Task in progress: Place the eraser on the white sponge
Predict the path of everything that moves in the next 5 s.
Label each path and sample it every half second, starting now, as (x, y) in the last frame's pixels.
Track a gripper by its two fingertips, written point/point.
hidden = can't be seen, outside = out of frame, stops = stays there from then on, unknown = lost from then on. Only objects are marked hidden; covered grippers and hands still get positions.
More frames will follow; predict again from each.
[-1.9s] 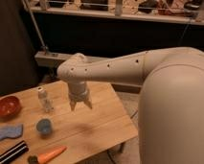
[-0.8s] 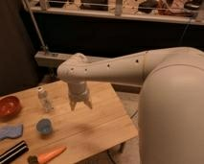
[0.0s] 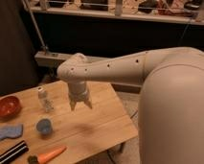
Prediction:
robot's right gripper: (71, 108)/(91, 106) (71, 108)/(91, 106) (71, 108)/(91, 106) (66, 110)/(86, 105) (45, 121)/(66, 108) (28, 135)/(46, 114) (23, 135)/(40, 113) outside/(6, 123) outside (0, 158)/outside (3, 160)/outside

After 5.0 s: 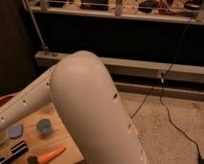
black eraser with white stripes: (12, 153) (12, 153) (12, 153) (12, 153) (12, 153) (12, 153) (12, 153) (11, 154) (8, 150) (7, 143) (6, 135)
robot's right gripper: (3, 160)/outside outside outside outside outside/(1, 147) outside/(3, 148) outside/(3, 149) (6, 161)/(3, 155) outside outside outside

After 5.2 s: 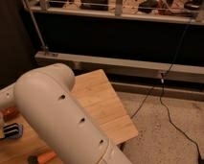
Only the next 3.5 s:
black eraser with white stripes: (6, 132) (7, 129) (8, 129) stops
robot's right gripper: outside (1, 129)/(1, 128) (3, 130)/(4, 125) (6, 138)/(7, 120) (3, 140)/(5, 117) (2, 138)/(3, 115) (9, 125)/(14, 102) (13, 122)/(18, 100)

